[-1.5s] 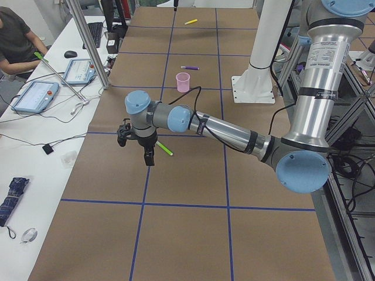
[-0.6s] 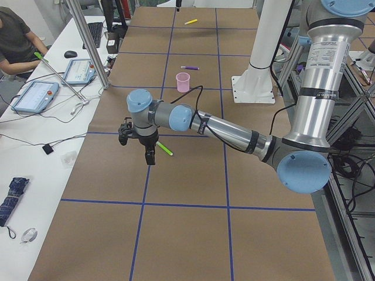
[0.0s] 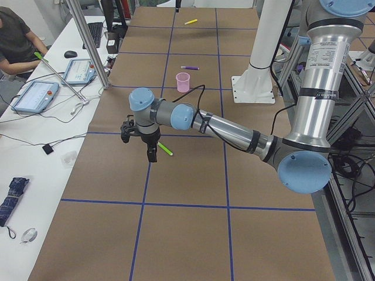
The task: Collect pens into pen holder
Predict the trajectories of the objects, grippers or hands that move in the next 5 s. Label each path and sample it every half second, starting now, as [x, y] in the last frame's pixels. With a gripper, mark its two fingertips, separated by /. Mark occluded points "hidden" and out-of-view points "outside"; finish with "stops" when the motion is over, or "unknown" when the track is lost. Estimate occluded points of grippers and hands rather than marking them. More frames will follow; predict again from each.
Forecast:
robot's left gripper: [158, 160]/[159, 143] [161, 157]/[163, 141] [160, 154]/[163, 138] stops
robot's right gripper: [177, 16]/[178, 12] [179, 18]/[179, 13] [185, 17]/[182, 12] [189, 18]/[184, 13] [191, 19]/[187, 16] [192, 20]/[188, 17] [192, 21]/[188, 18] [191, 23]/[188, 20] stops

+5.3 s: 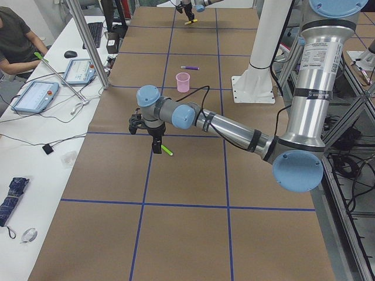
yellow pen: [191, 22] [186, 21] [181, 20] [176, 23] [172, 31] [168, 38] [172, 53] [175, 59] [178, 65] hidden hidden
robot's left gripper: [159, 153]/[162, 137] [159, 153]/[162, 137] [159, 151]/[162, 135] [157, 141]/[162, 125] [161, 133]/[165, 118] [160, 121]/[166, 106] [163, 117]/[169, 103] [163, 118]/[169, 105] [164, 119]/[170, 107] [166, 115]/[172, 103] [169, 109]/[175, 98]
robot's right gripper: [193, 24]/[190, 22] [191, 24]/[190, 23] [185, 23]/[184, 22] [174, 25]/[174, 24] [169, 32]/[169, 32] [167, 40]/[168, 40] [173, 57]/[174, 56] [181, 69]/[182, 68] [180, 70]/[180, 69] [178, 70]/[178, 69] [179, 66]/[181, 63]

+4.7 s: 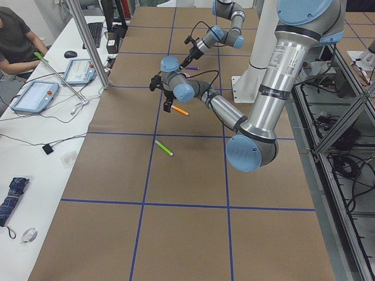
orange pen: [179, 110] [179, 110] [179, 110] [179, 110] [179, 109] [179, 109] [179, 108] [176, 95] [176, 80] [177, 73] [180, 77]
robot's left gripper: [168, 112]/[174, 100] [168, 107]/[174, 96] [171, 108]/[176, 99] [174, 109]/[178, 101] [177, 111]/[180, 106] [178, 112]/[180, 107] [178, 110]/[179, 108] [175, 95]/[176, 93] [171, 76]/[173, 75] [176, 70]/[177, 69] [178, 70]/[179, 68]
robot's right gripper: [178, 71]/[179, 69] [180, 60]/[181, 57] [178, 49]/[179, 46] [177, 47]/[179, 43] [177, 47]/[179, 43] [177, 47]/[178, 43] [177, 46]/[179, 43] [176, 45]/[178, 41] [176, 42]/[178, 39] stops

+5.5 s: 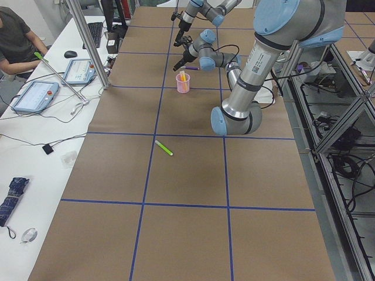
purple pen: [190, 68] [190, 68] hidden hidden hidden hidden hidden hidden hidden hidden [172, 61]
robot's left gripper: [174, 70]/[181, 65] [170, 80]/[174, 71] [164, 85]/[169, 76] [164, 88]/[169, 79] [165, 89]/[170, 80] [165, 89]/[170, 80] [165, 89]/[170, 80] [165, 88]/[170, 79] [165, 91]/[170, 81] [161, 107]/[168, 97] [160, 114]/[167, 103]
robot's right gripper: [174, 47]/[177, 42] [180, 60]/[182, 54] [182, 61]/[183, 55] [183, 66]/[184, 60] [185, 69]/[186, 64] [188, 71]/[189, 66] [189, 71]/[189, 67] [189, 69]/[189, 68] [182, 66]/[183, 65] [173, 62]/[174, 62] [170, 62]/[171, 61]

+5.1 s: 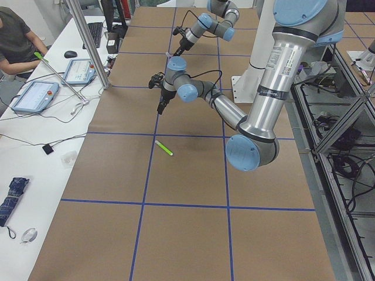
purple pen: [172, 61] hidden hidden hidden [182, 82] stops
robot's left gripper: [160, 114]/[166, 104] [159, 115]/[165, 105] [155, 124]/[163, 114] [151, 145]/[162, 136] [155, 148]/[166, 139] [158, 147]/[170, 137] [160, 147]/[170, 138] [161, 147]/[169, 140] [161, 148]/[168, 142] [164, 147]/[166, 144] [162, 142]/[164, 140]
robot's right gripper: [171, 63]/[172, 62] [177, 68]/[177, 67] [177, 67]/[180, 64] [171, 51]/[175, 47] [170, 42]/[174, 38] stops

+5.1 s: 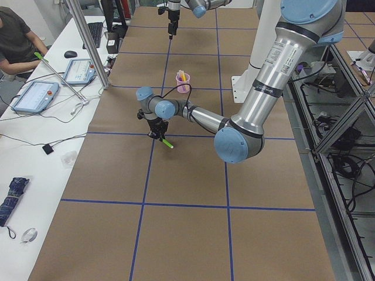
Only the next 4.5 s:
green pen: [163, 140] [164, 108] [173, 76] [176, 70] [178, 70] hidden [183, 81] stops
robot's left gripper: [161, 137]/[163, 135] [162, 99]/[164, 98] [172, 69]/[174, 68] [177, 67]/[179, 66] [176, 68]/[178, 67] [168, 77]/[177, 72] [152, 116]/[162, 106] [152, 146]/[156, 131] [155, 173]/[160, 155] [164, 188]/[167, 168]
robot's right gripper: [171, 40]/[174, 36] [170, 38]/[173, 34] [169, 36]/[173, 32] [169, 35]/[173, 31] [169, 35]/[173, 31] [169, 34]/[172, 30] [169, 26]/[171, 21] [172, 17]/[173, 12] [174, 11]/[175, 8] [176, 9]/[177, 6]

